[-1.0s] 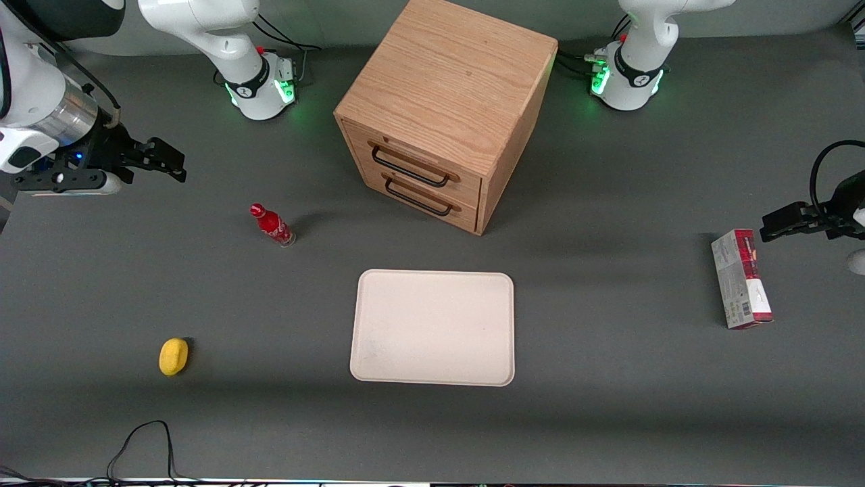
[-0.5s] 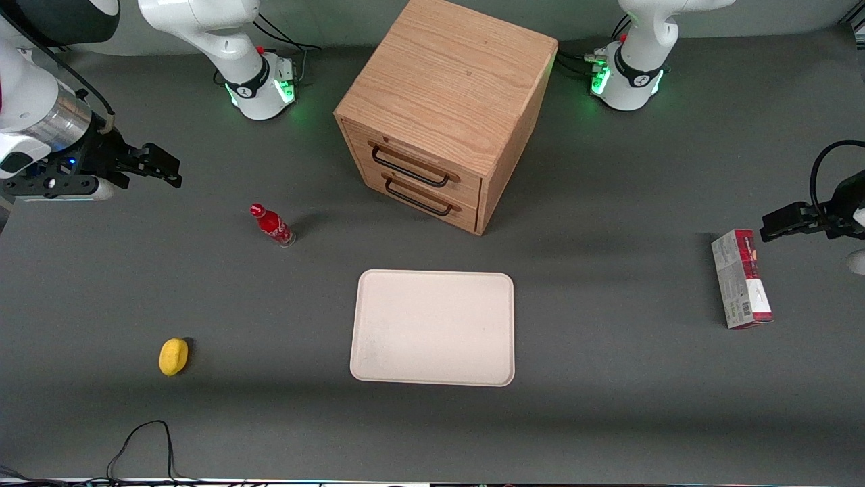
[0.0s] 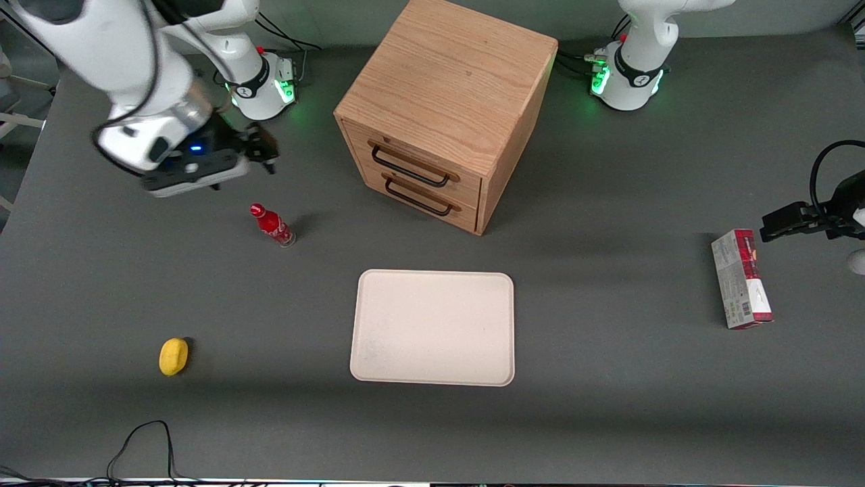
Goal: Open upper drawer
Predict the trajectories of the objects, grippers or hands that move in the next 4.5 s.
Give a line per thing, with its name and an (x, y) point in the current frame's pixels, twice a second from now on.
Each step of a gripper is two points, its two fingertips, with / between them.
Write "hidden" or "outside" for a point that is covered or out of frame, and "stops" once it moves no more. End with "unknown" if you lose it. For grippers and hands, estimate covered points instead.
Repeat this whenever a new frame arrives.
wooden upper drawer with black handle: (432, 127) (432, 127) (432, 127) (432, 127) (432, 127) (414, 164) (398, 192) (391, 203) (384, 214) (381, 218)
left gripper: (273, 170)/(276, 150) (353, 155)/(346, 142) (381, 157)/(373, 146) (397, 163)/(391, 152) (412, 169)/(408, 158) (389, 213)/(385, 202) (341, 242)/(338, 229) (277, 246)/(272, 229) (212, 249)/(206, 229) (175, 204)/(171, 182)

